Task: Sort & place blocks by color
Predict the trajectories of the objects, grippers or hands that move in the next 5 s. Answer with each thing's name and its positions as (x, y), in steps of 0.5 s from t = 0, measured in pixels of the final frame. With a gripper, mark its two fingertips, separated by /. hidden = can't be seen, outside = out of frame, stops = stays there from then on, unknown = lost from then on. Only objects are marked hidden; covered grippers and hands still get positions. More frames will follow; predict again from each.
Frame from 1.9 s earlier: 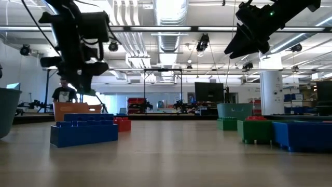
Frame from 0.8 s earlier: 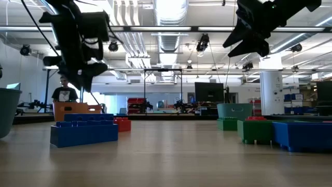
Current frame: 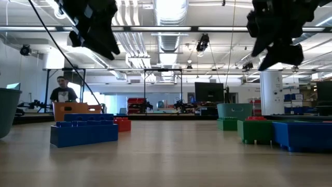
red block: (256, 123) (256, 123) (256, 123) (256, 123) (245, 98) (219, 53) (212, 19) (211, 19) (208, 11) (205, 4) (206, 3)
robot's left gripper: (113, 57)/(117, 53) (127, 43)/(132, 35) (129, 42)/(134, 35) (131, 40)/(135, 33) (131, 40)/(135, 33) (157, 20)/(158, 12) (182, 5)/(182, 1) outside outside outside outside
robot's right gripper: (254, 57)/(261, 70) (271, 90)/(280, 96) (255, 114)/(265, 113) (256, 128)/(264, 125) (250, 105)/(255, 105) (217, 47)/(217, 54) (218, 17)/(213, 31) (217, 6)/(212, 23) (214, 4)/(209, 20) outside/(206, 13) outside/(206, 12)

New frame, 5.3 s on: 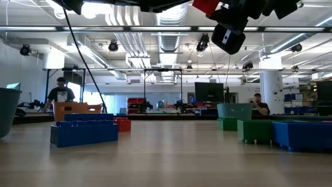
red block: (206, 2) (206, 5) (198, 24) (98, 33) (0, 38) hidden hidden hidden hidden hidden hidden
robot's left gripper: outside outside (196, 20)/(196, 19) (139, 25)/(137, 21) outside outside (33, 48)/(23, 40) (100, 64)/(102, 58) (98, 99)/(104, 97) (98, 112)/(104, 111) (99, 121)/(105, 121)
robot's right gripper: outside/(206, 13) outside/(200, 29) (235, 29)/(233, 52) (236, 43)/(239, 57) (234, 57)/(237, 69) (234, 62)/(238, 73) (229, 57)/(234, 70) (231, 56)/(235, 70) (234, 58)/(237, 71) stops

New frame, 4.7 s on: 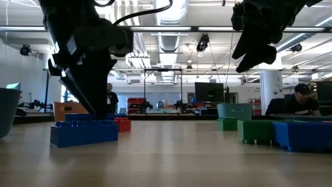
long blue block: (89, 124) (86, 124) (94, 115) (128, 68) hidden hidden hidden hidden hidden (183, 16) (230, 84)
robot's left gripper: (98, 115)/(104, 115) (97, 123)/(103, 123) (108, 112)/(111, 112) (165, 16)/(167, 12) outside outside outside outside outside outside (136, 32)/(146, 25)
robot's right gripper: (234, 58)/(238, 71) (233, 58)/(238, 71) (230, 55)/(233, 68) (214, 7)/(208, 25) outside/(189, 4) outside outside outside outside (175, 13)/(176, 17) (232, 93)/(236, 93)

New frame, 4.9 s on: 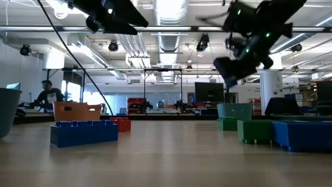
long blue block: (230, 80) (230, 99) hidden hidden hidden hidden hidden hidden hidden hidden hidden
red block: (120, 125) (120, 125) (120, 125) (120, 125) (120, 125) (120, 125) (121, 125) (121, 115) (60, 51) hidden hidden
robot's left gripper: (136, 31)/(145, 24) (136, 33)/(145, 26) (137, 34)/(146, 26) (139, 76)/(147, 70) (124, 110)/(137, 109) (117, 119)/(130, 120) (119, 121)/(127, 122) (122, 112)/(129, 113) (108, 51)/(109, 45) outside outside
robot's right gripper: (227, 83)/(232, 82) (233, 101)/(240, 100) (226, 94)/(234, 94) (218, 83)/(224, 85) (217, 80)/(224, 82) (218, 81)/(225, 83) stops

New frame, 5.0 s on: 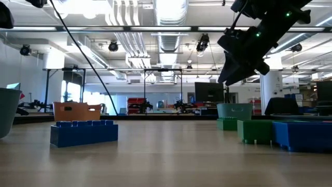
long green block: (228, 124) (228, 124) (228, 124) (228, 124) (228, 124) (228, 124) (225, 123) (216, 104) (194, 56) (170, 4) hidden
robot's left gripper: outside outside (84, 37)/(78, 32) (100, 20)/(99, 21) (95, 26)/(92, 30) (94, 26)/(92, 31) (95, 26)/(92, 30) (99, 29)/(98, 30) (116, 23)/(115, 18) outside outside
robot's right gripper: (219, 82)/(225, 85) (219, 77)/(225, 81) (217, 63)/(224, 71) (231, 90)/(242, 90) (215, 107)/(237, 106) (218, 123)/(242, 120) (225, 125)/(234, 123) (222, 109)/(229, 108) (209, 63)/(213, 64) outside outside

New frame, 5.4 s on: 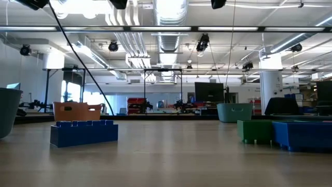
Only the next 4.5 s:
long blue block: (84, 134) (84, 134) (84, 134) (84, 134) (84, 134) (84, 134) (84, 134) (84, 134) (85, 134) (122, 101)
robot's left gripper: outside (146, 26)/(151, 25) (107, 71)/(113, 74) (90, 89)/(100, 93) (101, 85)/(112, 87) (123, 57)/(129, 49) (98, 91)/(109, 92) (95, 109)/(108, 110) (90, 131)/(103, 134) (114, 117)/(119, 118)
robot's right gripper: outside (184, 1)/(192, 10) (196, 16)/(204, 26) (195, 20)/(203, 29) (196, 22)/(204, 30) (205, 31)/(210, 36) (206, 30)/(209, 35) (208, 33)/(210, 38) (208, 33)/(210, 39) (215, 37)/(216, 43)

